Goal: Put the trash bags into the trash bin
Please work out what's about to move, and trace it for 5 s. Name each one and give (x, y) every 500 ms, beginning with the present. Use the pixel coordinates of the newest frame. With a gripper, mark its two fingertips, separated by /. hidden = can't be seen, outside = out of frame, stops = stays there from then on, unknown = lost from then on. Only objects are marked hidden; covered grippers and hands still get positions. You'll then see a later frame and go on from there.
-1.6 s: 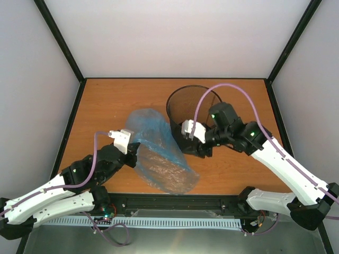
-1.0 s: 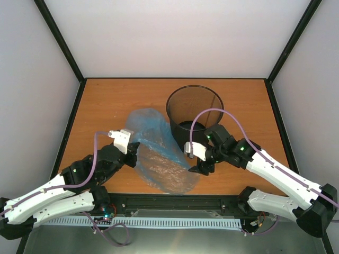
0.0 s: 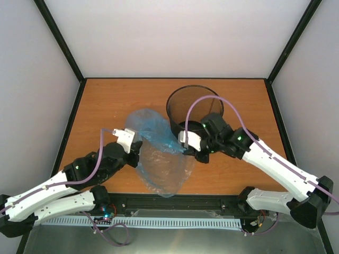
blue plastic trash bag: (158, 151) (157, 138) (156, 125) (191, 107) (213, 99) (216, 99) (212, 103) (206, 107) (206, 100) (204, 97) (199, 99)
robot's left gripper: (142, 143)/(142, 143) (140, 116)/(140, 116) (146, 86)/(146, 86) (189, 72)/(189, 72) (207, 76)/(207, 76) (200, 79)/(200, 79) (194, 84)/(194, 84) (190, 87)/(190, 87) (191, 75)/(191, 75) (182, 70)/(182, 70) (172, 79)/(172, 79)
robot's right gripper: (184, 154)/(184, 153) (167, 129)/(167, 128) (180, 87)/(180, 86) (215, 50)/(216, 49) (223, 45)/(224, 44) (213, 53)/(214, 51) (203, 61)/(204, 60) (200, 63)/(202, 61) (204, 51)/(206, 49) (199, 61)/(220, 44) (225, 85)/(254, 71)

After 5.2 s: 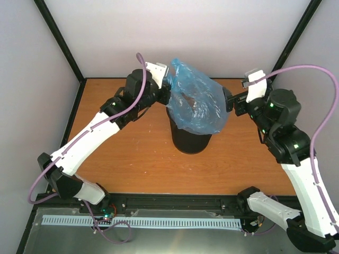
blue plastic trash bag: (198, 100) (196, 102) (194, 102) (193, 102) (191, 103) (192, 103) (192, 102) (191, 100) stops
robot's left gripper: (171, 82)/(171, 82) (166, 81)/(166, 81) (167, 83)/(167, 83) (164, 81)/(164, 81) (163, 81)/(163, 81) (166, 82)/(166, 82) (165, 84)/(165, 84) (162, 82)/(162, 82) stops
robot's right gripper: (225, 88)/(253, 77) (235, 91)/(259, 87) (224, 101)/(244, 94) (211, 109)/(223, 99) (211, 109)/(225, 99) (228, 105)/(244, 98) (227, 123)/(230, 121) (218, 130)/(219, 129) (205, 118)/(207, 117) (205, 116)/(209, 112) (213, 123)/(220, 116)

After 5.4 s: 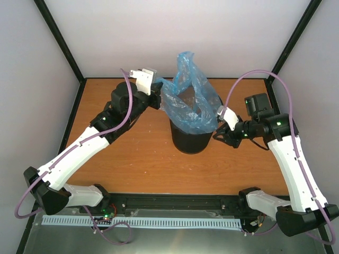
blue plastic trash bag: (190, 98) (189, 96) (186, 96) (190, 97) (191, 100) (190, 103) (191, 105) (192, 106) stops
robot's left gripper: (161, 82)/(161, 82) (161, 81)/(161, 81) (161, 81)/(161, 81) (161, 81)/(161, 81) (163, 83)/(163, 83) (168, 86)/(168, 86) (170, 88)/(170, 88) (173, 90)/(173, 90) (176, 93)/(176, 93) stops
robot's right gripper: (214, 137)/(217, 132) (202, 133)/(204, 128) (198, 121)/(203, 114) (220, 112)/(230, 104) (214, 86)/(223, 81) (203, 101)/(211, 95) (216, 102)/(230, 91) (203, 129)/(211, 109) (196, 116)/(208, 101) (195, 118)/(205, 102) (193, 120)/(201, 106)

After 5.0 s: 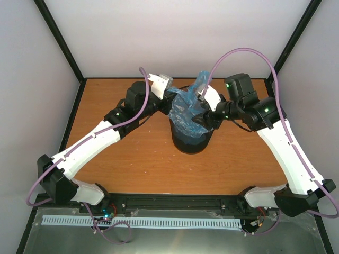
blue plastic trash bag: (191, 108) (197, 105) (198, 108) (198, 107) (198, 109) (198, 110) (198, 110) (197, 112) (198, 117) (198, 116) (198, 114)
robot's left gripper: (176, 92)/(176, 92) (174, 93)/(174, 93) (170, 113)/(170, 113) (171, 110)/(171, 110) (169, 118)/(169, 118) (163, 121)/(163, 121) (163, 118)/(163, 118) (157, 122)/(164, 123) (151, 122)/(165, 129) (154, 122)/(170, 127) (152, 114)/(170, 121)
robot's right gripper: (193, 120)/(201, 107) (224, 110)/(226, 108) (226, 123)/(226, 123) (230, 103)/(231, 103) (229, 118)/(229, 117) (230, 119)/(231, 119) (232, 120)/(232, 120) (228, 123)/(235, 120) (228, 130)/(244, 118) (224, 130)/(240, 118) (223, 123)/(239, 112)

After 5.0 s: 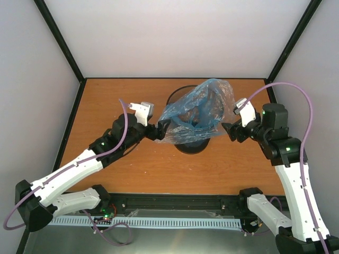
blue plastic trash bag: (198, 114) (197, 115) (197, 115) (195, 112) (193, 108) (194, 106) (192, 110) (190, 116) (193, 116) stops
robot's left gripper: (152, 114)/(170, 121) (151, 106)/(169, 116) (161, 110)/(175, 119) (166, 109)/(166, 109) (165, 95)/(165, 95) (166, 89)/(166, 89) (165, 94)/(165, 94) (164, 103)/(164, 103) (154, 104)/(162, 105) (150, 123)/(160, 124) (155, 121)/(164, 122)
robot's right gripper: (223, 124)/(239, 113) (225, 110)/(242, 100) (227, 104)/(239, 98) (225, 101)/(226, 101) (223, 98)/(224, 97) (222, 94)/(222, 94) (219, 105)/(219, 105) (219, 114)/(219, 114) (220, 118)/(225, 116) (229, 127)/(240, 120) (225, 144)/(236, 129)

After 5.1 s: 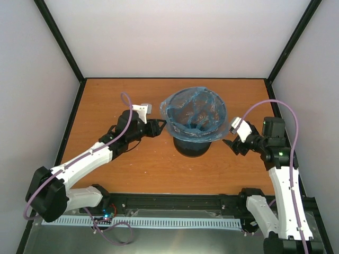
robot's left gripper: (157, 121)/(166, 122) (166, 118)/(166, 118) (166, 128)/(166, 128) (165, 130)/(169, 130) (156, 132)/(166, 133) (144, 111)/(160, 114) (162, 80)/(179, 85) (174, 89)/(187, 94) (159, 82)/(176, 88) (148, 91)/(166, 96) (141, 87)/(159, 91)
robot's right gripper: (224, 140)/(235, 126) (220, 130)/(221, 128) (220, 142)/(220, 141) (218, 145)/(222, 139) (216, 150)/(226, 137) (219, 133)/(231, 118) (215, 135)/(226, 123) (215, 139)/(226, 127) (216, 109)/(224, 100) (198, 123)/(199, 122) (198, 139)/(198, 138)

